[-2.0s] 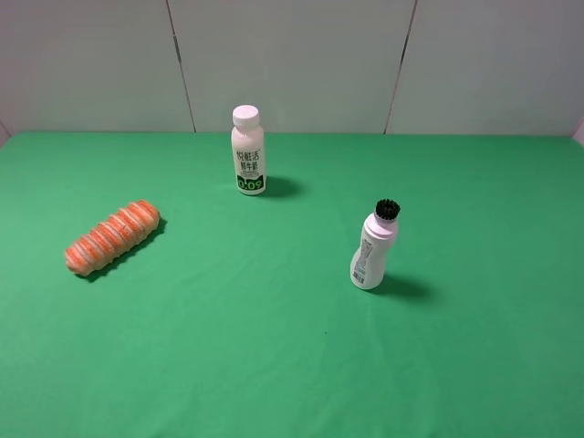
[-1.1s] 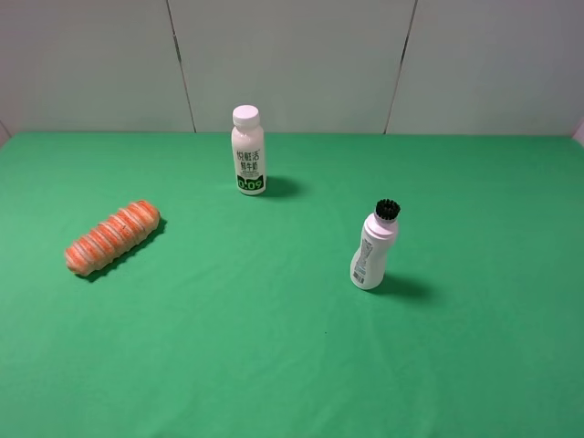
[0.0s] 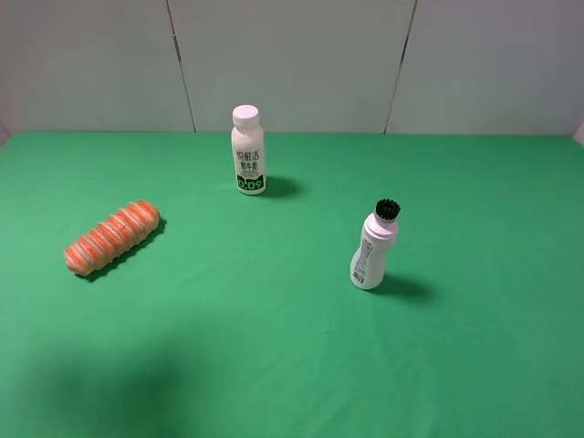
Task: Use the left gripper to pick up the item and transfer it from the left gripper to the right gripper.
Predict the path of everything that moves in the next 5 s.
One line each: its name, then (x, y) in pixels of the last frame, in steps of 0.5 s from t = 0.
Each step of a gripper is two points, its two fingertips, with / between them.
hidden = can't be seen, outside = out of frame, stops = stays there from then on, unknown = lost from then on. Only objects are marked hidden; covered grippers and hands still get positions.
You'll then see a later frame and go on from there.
orange striped bread roll: (113, 237) (113, 237) (113, 237) (113, 237) (113, 238) (111, 238) (104, 213) (91, 187) (74, 161) (140, 139) (210, 98)
left gripper: outside (55, 229)/(13, 190) (93, 263)/(57, 223) (116, 275)/(84, 235) (120, 272)/(90, 235) (115, 257)/(99, 239) (108, 235)/(90, 215) (90, 214)/(72, 192) (64, 195)/(46, 169) (126, 167)/(108, 143) (187, 130)/(170, 101)

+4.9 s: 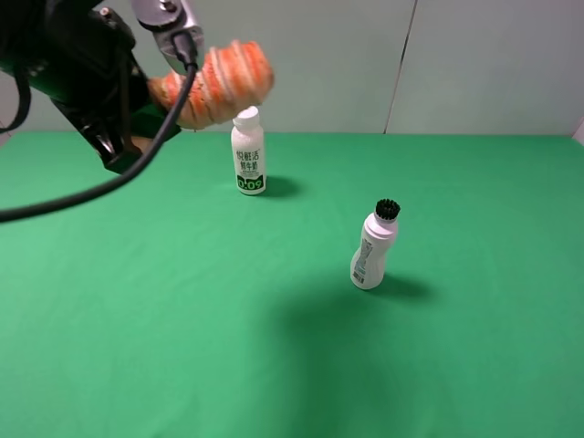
orange striped bread roll: (199, 99) (266, 93) (303, 111) (336, 112) (354, 108) (376, 110) (378, 104) stops
left gripper: (177, 130)/(160, 102) (237, 130)/(222, 97) (276, 142)/(265, 106) (311, 143)/(302, 105) (328, 138)/(320, 102) (350, 141)/(342, 104) (352, 136)/(344, 98) (355, 151)/(339, 82) (358, 171)/(333, 66) (304, 163)/(261, 56) (191, 166)/(130, 78)
right gripper: outside (474, 90)/(497, 95) (428, 81)/(457, 85) (400, 85)/(431, 88) (396, 98)/(427, 99) (396, 103)/(425, 101) (405, 109)/(421, 101) (410, 113)/(420, 101) stops

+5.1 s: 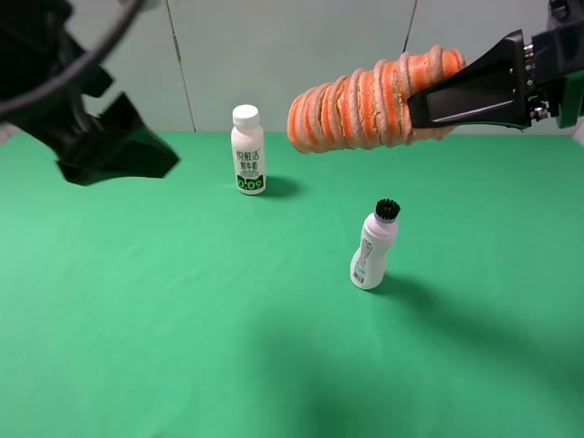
orange striped bread roll: (375, 102) (376, 106) (377, 108) (380, 112) (382, 112) (384, 112) (398, 116) (421, 122) (437, 117) (432, 140) (423, 181)
left gripper: (173, 167)/(109, 82) (71, 209)/(29, 126) outside outside outside outside outside outside outside outside outside
right gripper: (410, 112)/(420, 100) (411, 116)/(421, 104) (412, 117)/(422, 105) (414, 121)/(424, 109) (415, 121)/(425, 109) (416, 121)/(426, 109) (427, 123)/(437, 111) (445, 128)/(456, 117) (456, 118)/(469, 112) (446, 137)/(461, 135) (439, 179)/(454, 177)

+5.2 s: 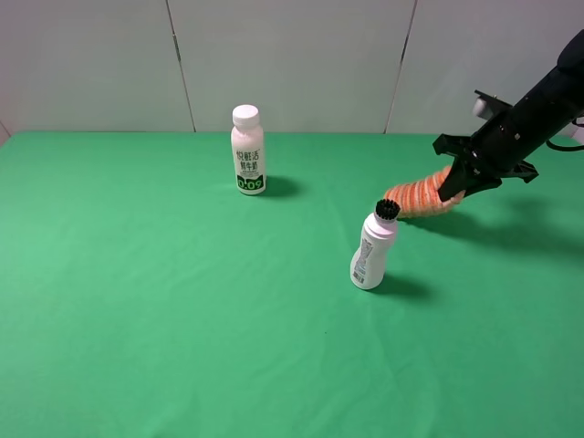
orange striped bread roll: (423, 196) (430, 204) (429, 210) stops
right gripper: (441, 196)/(456, 193) (446, 204)/(476, 205) (435, 204)/(491, 213) (457, 172)/(518, 181) (484, 135)/(552, 142) (522, 124)/(582, 131) (545, 148)/(582, 155) outside outside outside outside

